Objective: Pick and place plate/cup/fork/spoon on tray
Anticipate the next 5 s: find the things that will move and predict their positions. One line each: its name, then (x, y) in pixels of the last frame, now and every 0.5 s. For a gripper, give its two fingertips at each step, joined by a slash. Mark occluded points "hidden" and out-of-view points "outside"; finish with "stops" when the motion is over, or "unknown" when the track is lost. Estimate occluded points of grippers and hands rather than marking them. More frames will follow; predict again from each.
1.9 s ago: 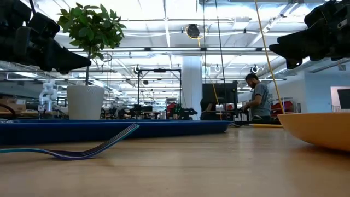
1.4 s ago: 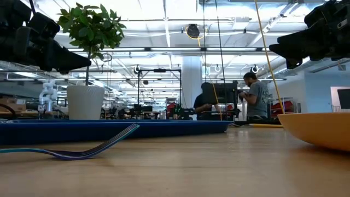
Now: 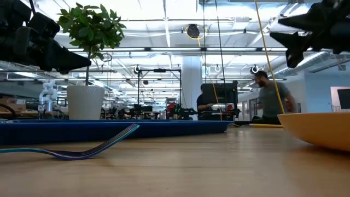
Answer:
robot's left gripper: (91, 63)/(88, 61) (91, 63)/(88, 61) (92, 60)/(89, 58) (88, 15)/(85, 8) (88, 14)/(85, 8) (90, 19)/(87, 14) (93, 42)/(94, 38) (94, 14)/(94, 10) (124, 12)/(125, 11) (143, 29)/(143, 27) (141, 34)/(140, 33)
robot's right gripper: (277, 27)/(270, 39) (274, 26)/(269, 37) (273, 19)/(269, 29) outside/(263, 4) (217, 9)/(219, 15) (198, 29)/(201, 32) (212, 68)/(215, 65) (224, 94)/(227, 92) (237, 95)/(239, 92) (249, 110)/(248, 107) (253, 120)/(251, 118)

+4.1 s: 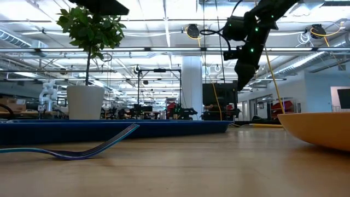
yellow-handled spoon: (258, 125) (258, 125) (258, 125) (258, 125) (259, 124) (266, 115) (238, 96) (197, 86) (182, 94) (179, 107) (176, 120)
robot's left gripper: (131, 15)/(131, 14) (142, 30)/(142, 29) (141, 34)/(140, 32) (141, 34)/(140, 32) (141, 34)/(140, 33) (141, 34)/(140, 33) (141, 31)/(141, 30) (137, 23)/(137, 20) (123, 16)/(123, 14) (118, 14)/(117, 12) (118, 14)/(117, 12)
robot's right gripper: (237, 92)/(239, 89) (253, 116)/(251, 113) (252, 120)/(251, 118) (251, 123)/(251, 121) (251, 129)/(250, 127) (263, 125)/(263, 125) (238, 96)/(239, 96) (184, 79)/(184, 79) (182, 101)/(183, 101) (176, 118)/(177, 118) (177, 122)/(180, 123)

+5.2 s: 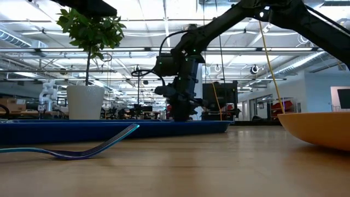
yellow-handled spoon: hidden (174, 126) (174, 126) (174, 126) (181, 126) (188, 126) (190, 126) (193, 126) (197, 126) (201, 126) (205, 126)
blue tray: (109, 130) (109, 130) (109, 130) (109, 130) (116, 130) (123, 130) (125, 130) (126, 130) (127, 131) (129, 131) (132, 132)
robot's right gripper: (179, 126)/(182, 127) (176, 126)/(182, 127) (176, 118)/(183, 119) (182, 104)/(187, 104) (205, 129)/(210, 128) (232, 114)/(238, 114) (234, 117)/(240, 119) (241, 121)/(248, 122) (252, 122)/(259, 123) (269, 124)/(277, 125) (277, 121)/(285, 123)

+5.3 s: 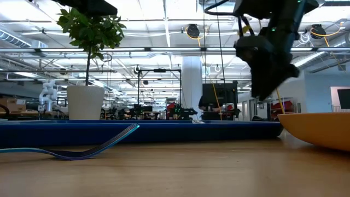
yellow-handled spoon: (207, 126) (207, 126) (207, 126) (206, 126) (206, 126) (206, 126) (207, 126) (212, 126) (216, 126) (219, 126) (222, 126)
blue tray: (134, 132) (134, 132) (134, 132) (134, 132) (134, 131) (134, 131) (137, 131) (146, 131) (152, 131) (153, 130) (149, 129)
robot's right gripper: (249, 98)/(256, 101) (206, 96)/(209, 97) (192, 107)/(191, 106) (192, 122)/(191, 121) (189, 114)/(188, 114) (188, 121)/(187, 120) (194, 126)/(195, 126) (206, 128)/(208, 128) (214, 129)/(218, 128) (218, 129)/(222, 128) (224, 128)/(227, 126)

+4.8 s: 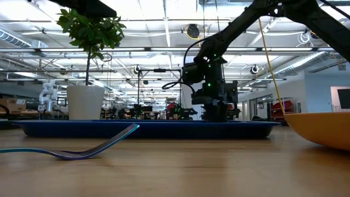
yellow-handled spoon: (220, 126) (226, 126) (225, 126) (225, 126) (232, 126) (233, 126) (240, 126) stops
blue tray: (145, 129) (154, 130) (152, 130) (151, 130) (168, 130) (165, 131) (179, 131) stops
robot's right gripper: (218, 129)/(222, 127) (226, 127)/(228, 125) (222, 126)/(223, 124) (221, 127)/(222, 124) (227, 128)/(226, 125) (231, 125)/(231, 122) (236, 120)/(237, 118) (230, 106)/(232, 105) (235, 109)/(235, 108) (299, 94)/(296, 94) outside

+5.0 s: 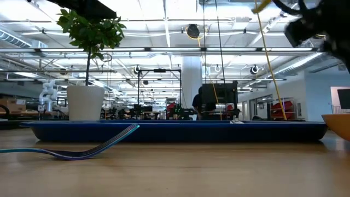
orange plate: (349, 128) (349, 128) (346, 126) (287, 106) (227, 86) (185, 84) (170, 103) (165, 110) (164, 115) (162, 120) (164, 121)
robot's right gripper: outside outside outside outside (259, 74)/(259, 74) (215, 84)/(215, 84) (198, 100)/(198, 100) (197, 110)/(197, 110) (190, 112)/(191, 112) (195, 115)/(198, 116) (191, 94)/(194, 95)

